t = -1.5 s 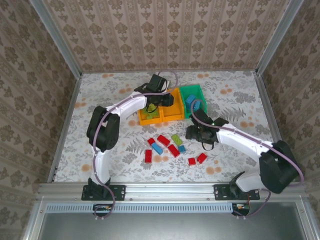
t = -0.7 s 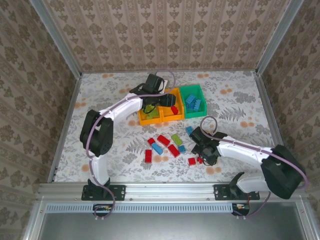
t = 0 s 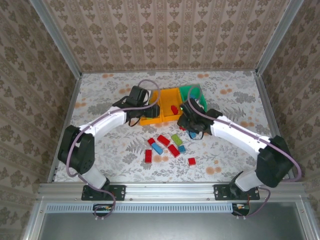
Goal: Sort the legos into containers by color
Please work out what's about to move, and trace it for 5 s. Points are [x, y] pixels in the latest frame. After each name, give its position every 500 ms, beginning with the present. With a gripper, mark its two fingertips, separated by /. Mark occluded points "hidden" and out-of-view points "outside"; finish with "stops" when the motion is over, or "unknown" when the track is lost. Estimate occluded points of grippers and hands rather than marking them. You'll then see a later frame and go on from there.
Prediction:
small red lego brick: [183, 127] [176, 118] [170, 109] [166, 103] stops
long red lego brick: [149, 156] [149, 156] [149, 156] [148, 156] [147, 157] hidden hidden hidden hidden [170, 106] [170, 106]
robot's left gripper: [146, 110]/[157, 111] [138, 130]/[149, 131] [137, 146]/[148, 148] [141, 153]/[152, 154] [144, 157]/[149, 158] [144, 130]/[150, 131] [164, 99]/[168, 100] [168, 101]/[173, 101] [166, 100]/[176, 101] [154, 98]/[170, 100] [141, 114]/[157, 115]
robot's right gripper: [182, 123]/[187, 125] [171, 98]/[176, 100] [167, 95]/[176, 99] [170, 93]/[181, 97] [180, 98]/[193, 102] [187, 127]/[201, 129] [185, 151]/[199, 151] [185, 159]/[198, 158] [191, 160]/[197, 160] [187, 145]/[193, 146] [173, 102]/[178, 104]

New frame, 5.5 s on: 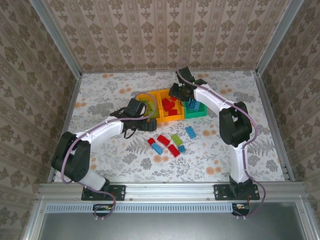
square red lego brick: [173, 98] [178, 112] [178, 112] hidden [178, 112] [178, 112] hidden [178, 113] stops
long red lego brick: [163, 140] [163, 140] [163, 140] [163, 140] hidden hidden hidden [171, 107] stops
robot's left gripper: [136, 124]/[153, 125] [137, 127]/[154, 129] [136, 136]/[152, 139] [128, 140]/[145, 139] [125, 141]/[142, 139] [126, 141]/[142, 139] [129, 140]/[145, 138] [136, 139]/[152, 136] [139, 141]/[154, 136] [142, 144]/[156, 137] [144, 145]/[157, 139]
robot's right gripper: [171, 94]/[176, 96] [168, 95]/[179, 99] [174, 106]/[185, 108] [161, 137]/[171, 130] [162, 143]/[170, 136] [164, 140]/[168, 137] [171, 110]/[175, 110] [168, 102]/[176, 103] [171, 101]/[182, 103] [176, 105]/[189, 106] [187, 108]/[203, 107]

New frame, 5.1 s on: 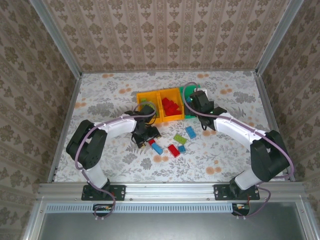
square red lego brick: [151, 142] [151, 133] [151, 125] hidden hidden [174, 103] [174, 103] [174, 103] [174, 103] hidden hidden
robot's left gripper: [145, 145]/[156, 139] [147, 145]/[153, 142] [146, 133]/[151, 130] [162, 102]/[168, 101] [165, 97]/[174, 96] [161, 99]/[176, 96] [146, 107]/[161, 102] [137, 106]/[152, 101] [133, 111]/[148, 106] [135, 119]/[151, 116] [143, 129]/[158, 133]
robot's right gripper: [189, 106]/[206, 105] [195, 109]/[212, 108] [197, 118]/[212, 117] [180, 141]/[193, 134] [174, 153]/[186, 146] [167, 149]/[180, 142] [169, 152]/[179, 143] [169, 153]/[174, 147] [172, 129]/[177, 127] [166, 98]/[171, 98] [167, 98]/[176, 99]

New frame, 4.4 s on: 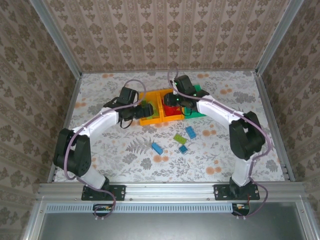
long blue lego brick: [157, 149] hidden hidden hidden hidden hidden hidden hidden [194, 99] stops
robot's left gripper: [134, 116]/[150, 112] [140, 127]/[156, 128] [149, 137]/[162, 147] [153, 143]/[164, 155] [155, 145]/[162, 153] [163, 125]/[170, 132] [187, 94]/[194, 99] [187, 92]/[194, 95] [186, 88]/[197, 92] [173, 89]/[186, 92] [164, 103]/[177, 109]
robot's right gripper: [166, 100]/[171, 100] [169, 99]/[175, 99] [166, 98]/[179, 99] [187, 97]/[201, 99] [195, 100]/[209, 103] [200, 111]/[214, 116] [200, 129]/[213, 135] [194, 133]/[207, 138] [186, 132]/[198, 133] [190, 133]/[195, 133] [197, 113]/[202, 114]

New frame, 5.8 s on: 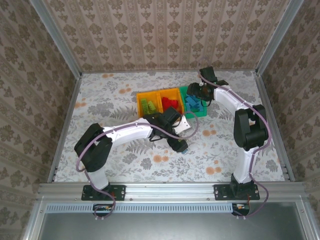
square blue lego brick: [183, 149] hidden hidden hidden hidden hidden hidden [195, 106] [195, 106] [195, 106] hidden
robot's left gripper: [176, 134]/[184, 147] [178, 145]/[184, 157] [180, 148]/[185, 158] [180, 147]/[183, 153] [181, 141]/[184, 145] [191, 101]/[194, 105] [192, 98]/[195, 101] [188, 92]/[198, 97] [172, 87]/[185, 88] [145, 87]/[160, 86] [128, 98]/[144, 96]
robot's right gripper: [190, 92]/[199, 96] [191, 87]/[202, 92] [193, 87]/[204, 91] [195, 89]/[207, 93] [202, 96]/[214, 101] [206, 119]/[217, 124] [185, 134]/[197, 132] [174, 137]/[186, 132] [176, 141]/[185, 136] [177, 140]/[181, 137] [153, 108]/[158, 108]

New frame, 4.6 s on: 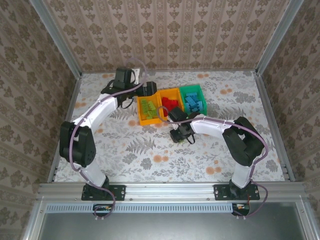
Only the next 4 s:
lime green lego brick: [179, 138] hidden [150, 104] stops
robot's left gripper: [140, 89]/[155, 88] [125, 100]/[141, 98] [120, 111]/[136, 109] [117, 113]/[133, 110] [100, 121]/[118, 119] [89, 122]/[107, 120] [96, 116]/[113, 115] [97, 113]/[114, 113] [97, 113]/[114, 113]
robot's right gripper: [175, 139]/[179, 136] [150, 103]/[154, 103] [147, 98]/[154, 100] [154, 97]/[168, 99] [212, 115]/[230, 114] [218, 111]/[235, 112] stops

